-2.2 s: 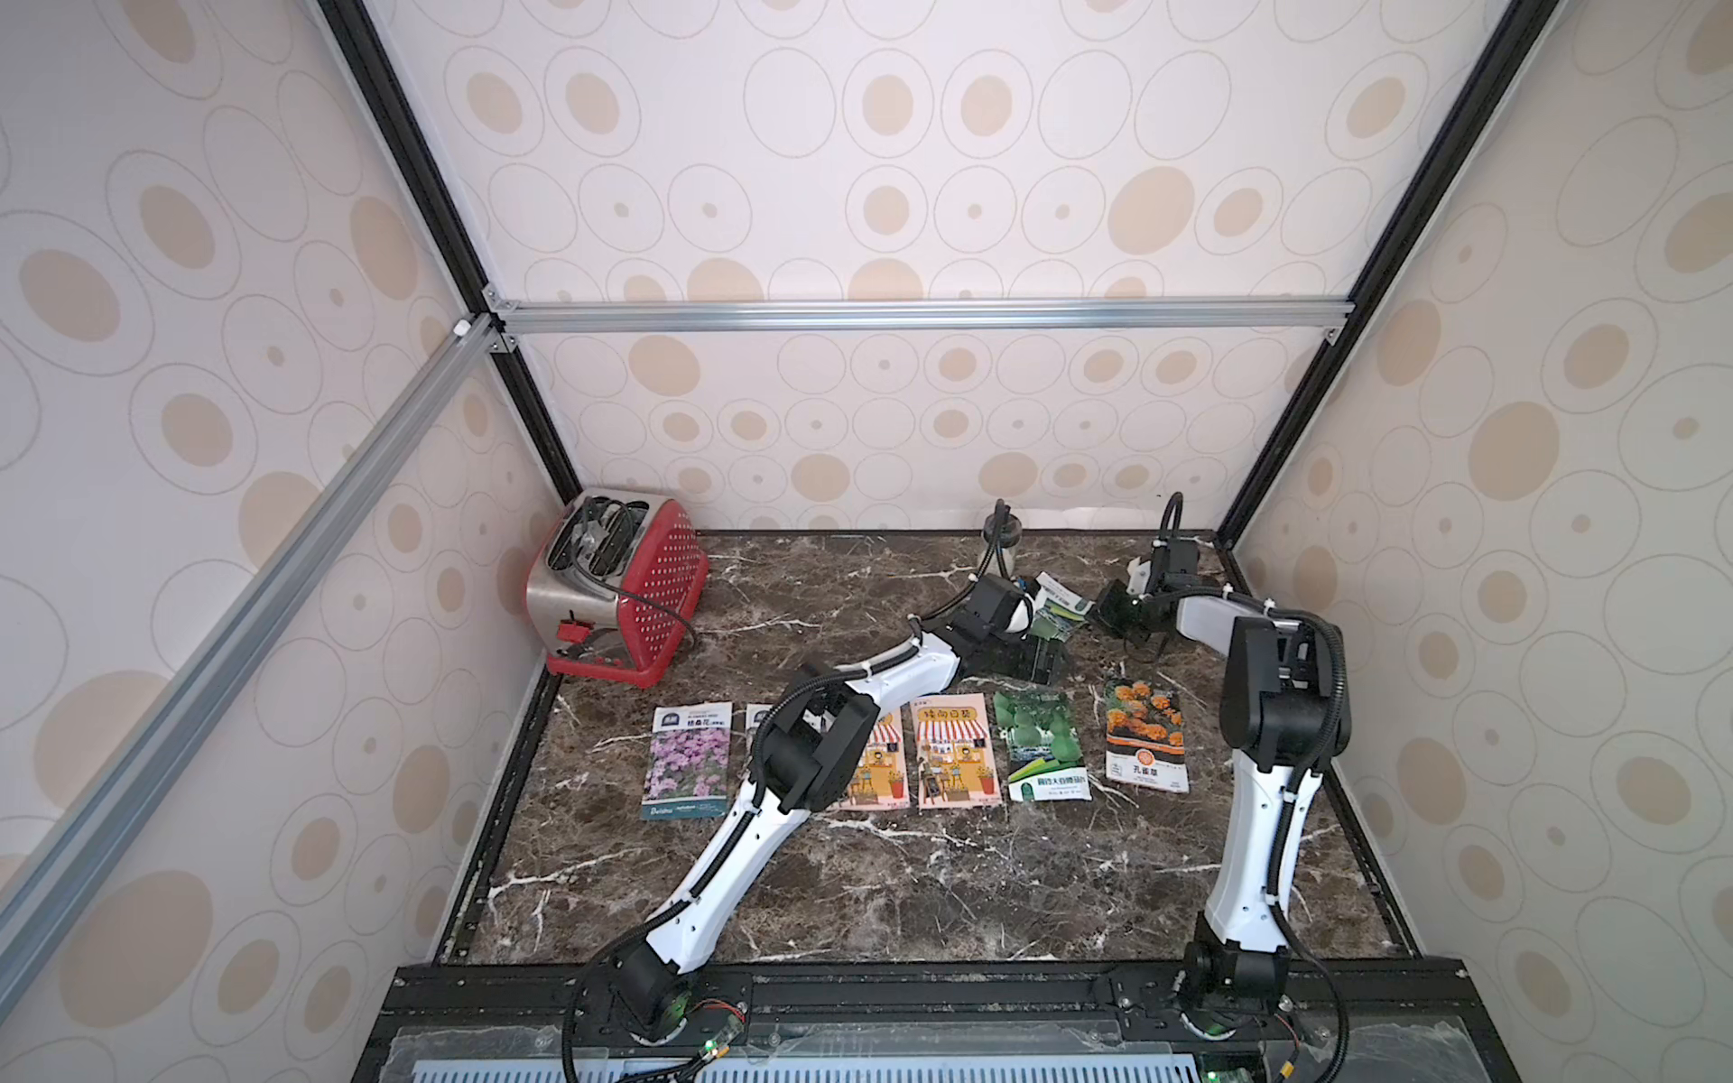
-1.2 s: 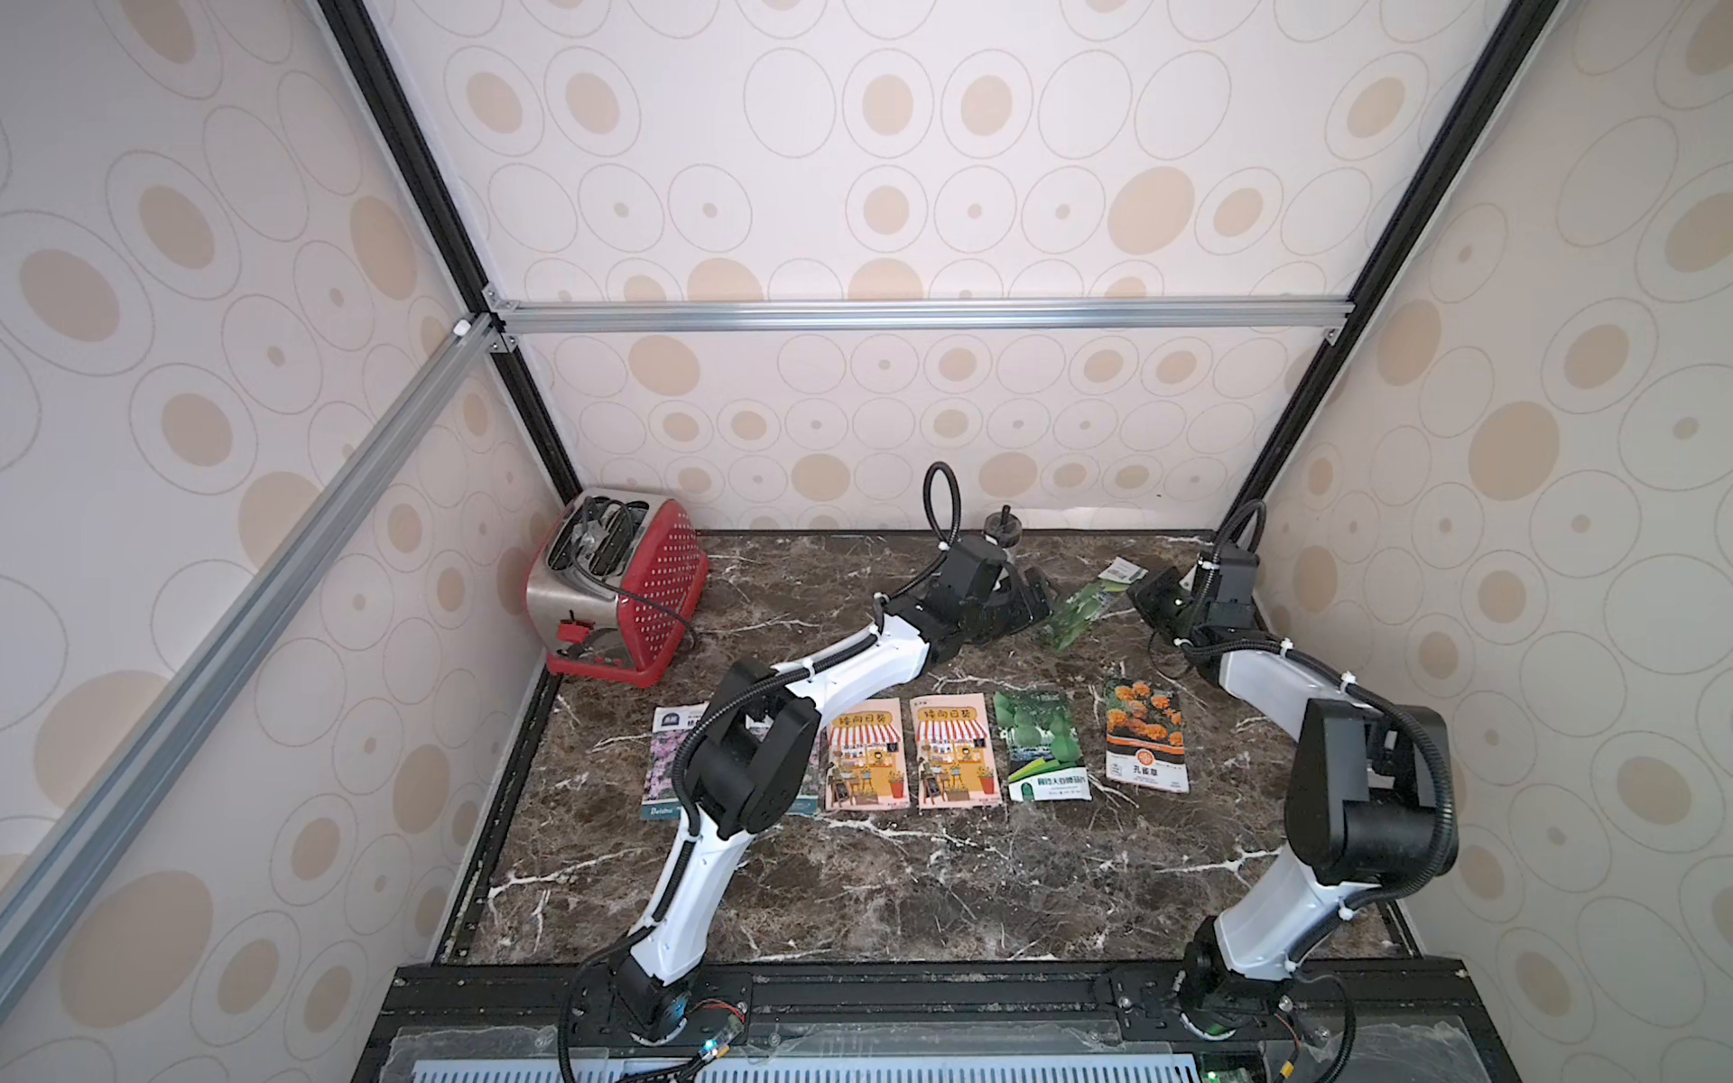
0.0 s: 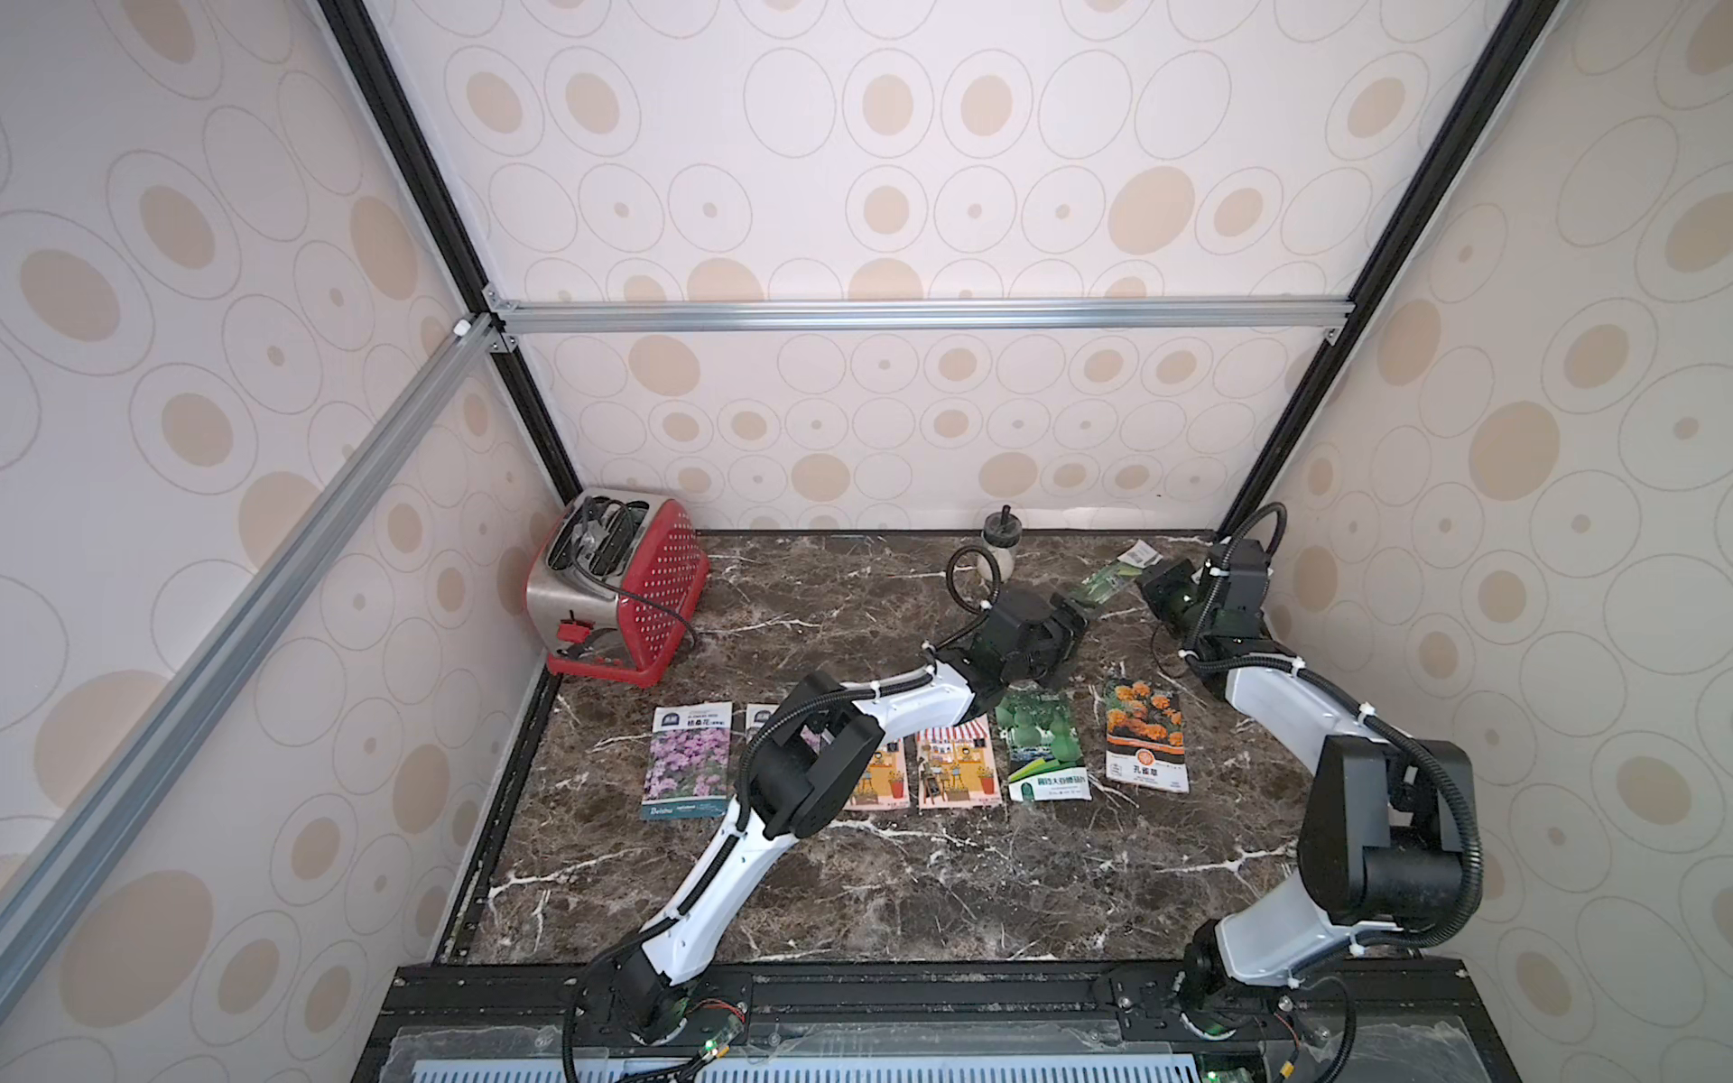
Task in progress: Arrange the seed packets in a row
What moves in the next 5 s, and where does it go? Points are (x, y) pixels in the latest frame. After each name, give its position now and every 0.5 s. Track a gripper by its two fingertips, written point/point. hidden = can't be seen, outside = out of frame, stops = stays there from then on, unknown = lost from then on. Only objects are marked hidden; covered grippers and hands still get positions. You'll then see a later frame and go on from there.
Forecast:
green gourd seed packet: (1105, 579) (1088, 574) (1071, 568) (1064, 585) (1064, 617) (1053, 649) (1043, 638) (1018, 622) (997, 612) (976, 603) (961, 610)
robot's left gripper: (1079, 653)/(1100, 607) (1089, 617)/(1097, 588) (1084, 582)/(1085, 581) (1033, 576)/(1034, 575) (1028, 629)/(1029, 629) (1018, 660)/(1019, 660) (1008, 641)/(1010, 642) (1006, 614)/(1026, 615) (1012, 607)/(1013, 607) (968, 617)/(969, 617) (950, 619)/(951, 619)
robot's right gripper: (1153, 564)/(1153, 564) (1147, 562)/(1147, 562) (1144, 571)/(1144, 571) (1140, 547)/(1175, 566) (1089, 547)/(1116, 550) (1068, 602)/(1083, 604) (1067, 610)/(1067, 610) (1063, 590)/(1063, 590) (1074, 585)/(1082, 589) (1106, 669)/(1153, 686) (1096, 723)/(1130, 730)

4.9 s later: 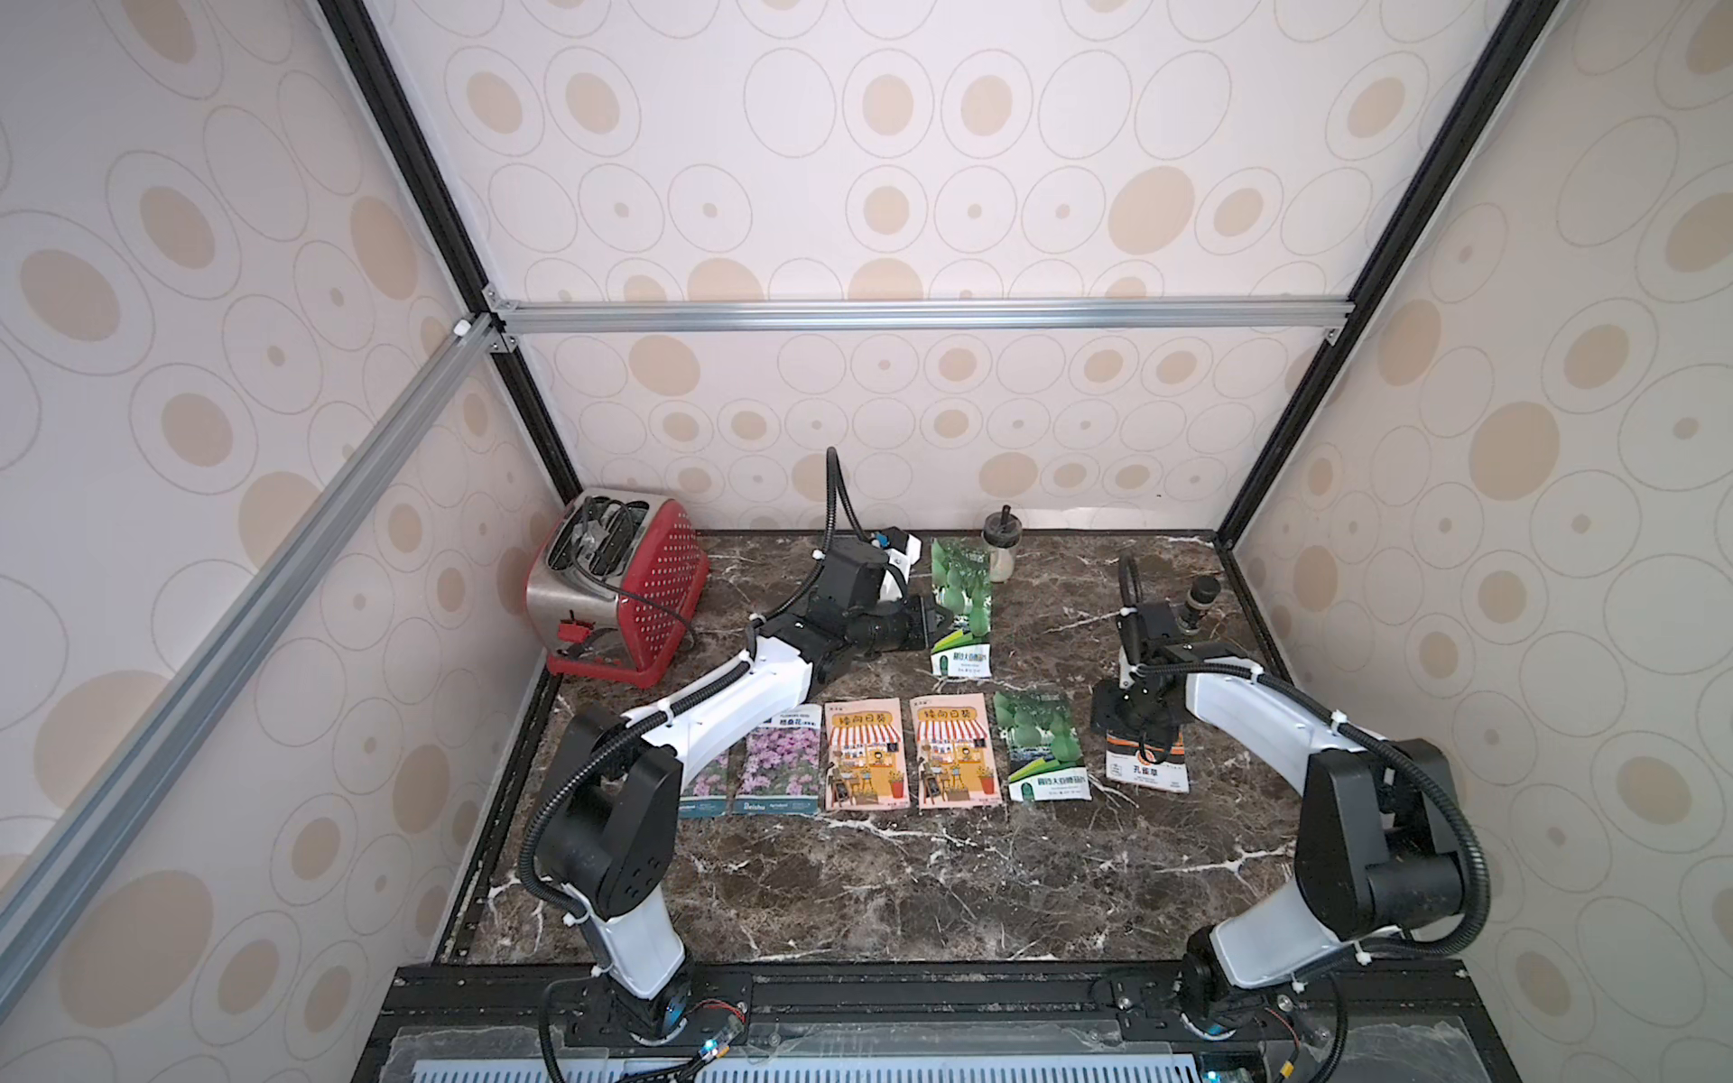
green gourd seed packet: (961, 609) (961, 612) (967, 609) (1023, 644) (1077, 682) (1120, 717) (1128, 731) stops
orange marigold seed packet: (1145, 734) (1145, 734) (1151, 728) (1176, 732) (1197, 730) (1210, 728) (1206, 726) (1205, 723) (1205, 723) (1218, 707) (1221, 709)
robot's left gripper: (950, 618)/(952, 617) (951, 620)/(953, 620) (954, 617)/(956, 617) (1009, 648)/(1010, 647) (1075, 686)/(1076, 686) (1121, 719)/(1122, 718) (1110, 737)/(1117, 734) (1097, 734)/(1136, 723) (1103, 702)/(1158, 691) (1020, 668)/(1073, 655) (971, 675)/(1024, 660)
robot's right gripper: (1094, 722)/(1132, 730) (1100, 731)/(1126, 735) (1115, 730)/(1115, 730) (1158, 715)/(1158, 715) (1192, 707)/(1192, 707) (1202, 707)/(1202, 707) (1201, 705)/(1201, 705) (1201, 702)/(1201, 702) (1203, 701)/(1203, 701) (1208, 685)/(1208, 685) (1211, 690)/(1211, 690)

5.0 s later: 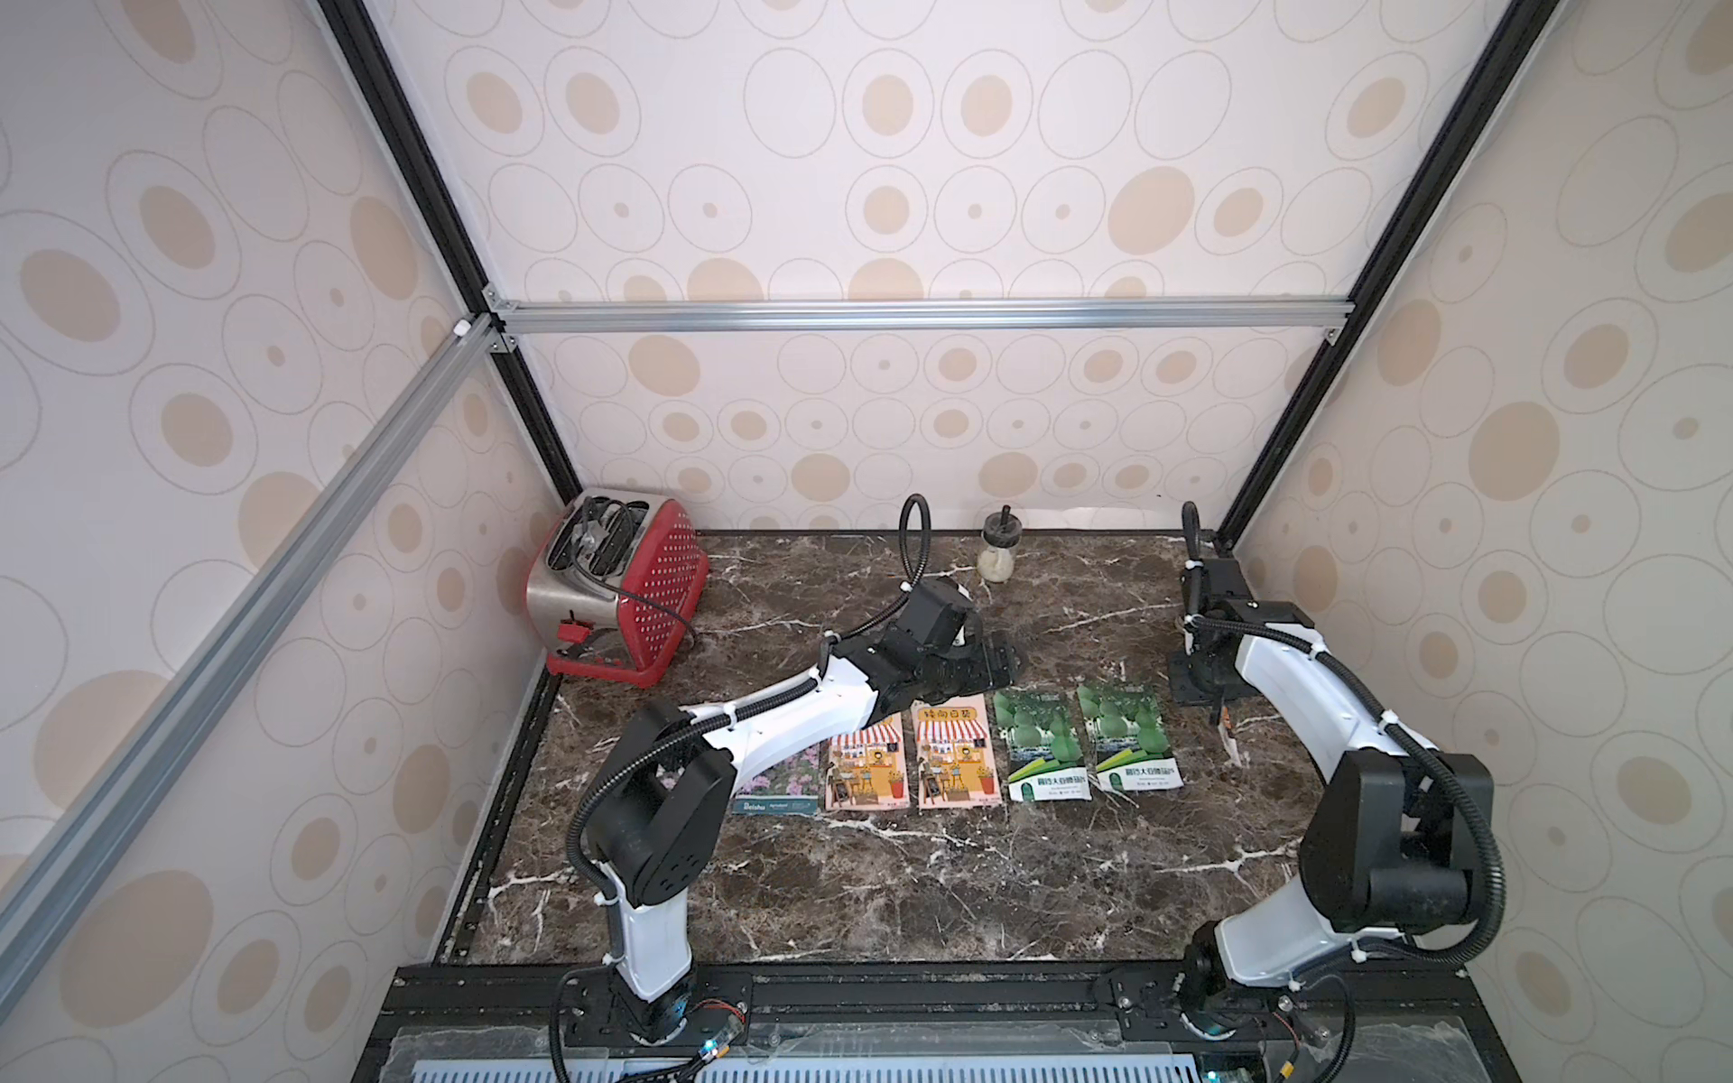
robot's left gripper: (971, 675)/(1024, 660) (968, 673)/(1022, 660) (964, 679)/(1018, 666) (957, 680)/(1013, 667) (948, 659)/(1009, 657) (954, 685)/(1011, 686) (957, 688)/(1013, 690) (952, 700)/(1007, 701) stops
robot's right gripper: (1211, 690)/(1211, 690) (1200, 692)/(1200, 692) (1188, 707)/(1188, 707) (1159, 691)/(1208, 689) (1182, 683)/(1227, 703) (1192, 687)/(1233, 711) (1191, 702)/(1232, 724) (1189, 714)/(1230, 736) (1190, 722)/(1231, 744) (1198, 680)/(1240, 701) (1188, 680)/(1228, 699)

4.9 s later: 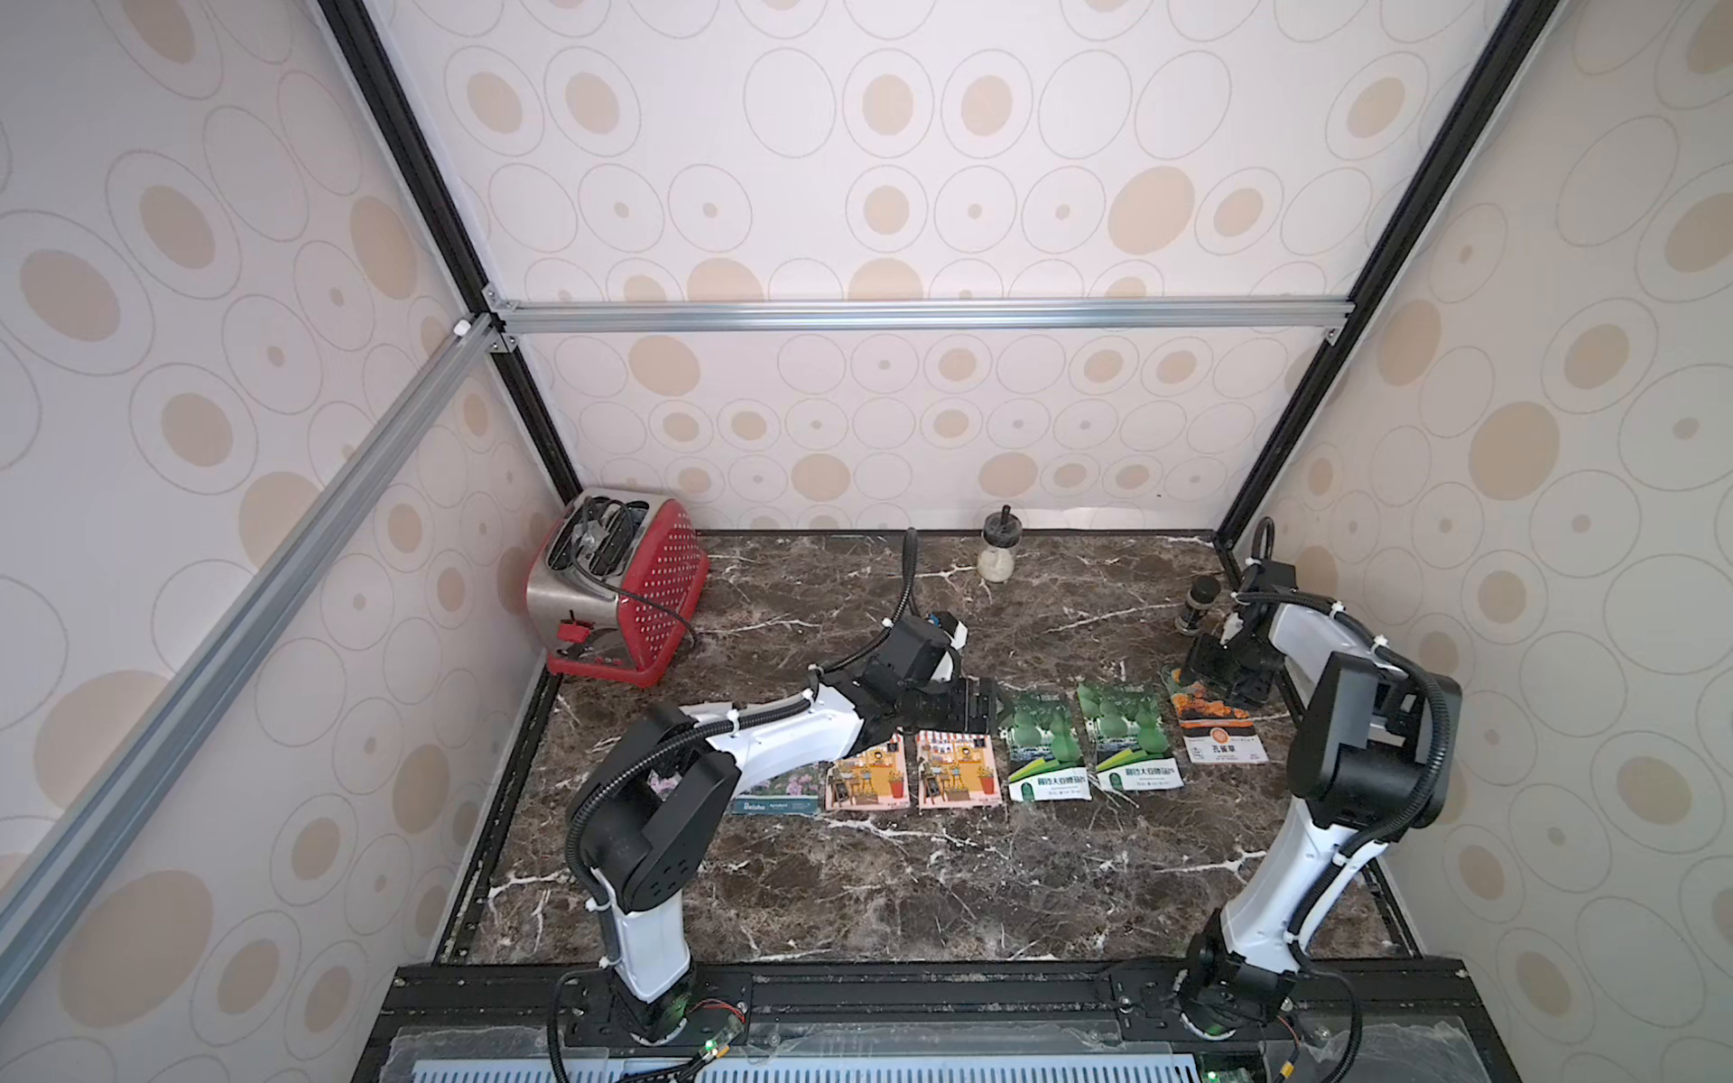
robot's left gripper: (955, 706)/(1009, 707) (956, 706)/(1009, 708) (958, 705)/(1011, 707) (959, 706)/(1012, 708) (959, 706)/(1012, 708) (941, 700)/(1000, 705) (738, 580)/(810, 578) (679, 671)/(748, 675) (641, 677)/(713, 678) stops
robot's right gripper: (1188, 679)/(1229, 697) (1183, 699)/(1223, 717) (1184, 710)/(1224, 727) (1184, 719)/(1224, 737) (1189, 711)/(1231, 730) (1221, 637)/(1269, 660) (1176, 610)/(1229, 625) (1151, 662)/(1205, 674) (1154, 671)/(1209, 682) (1144, 678)/(1200, 687) (1095, 687)/(1159, 685)

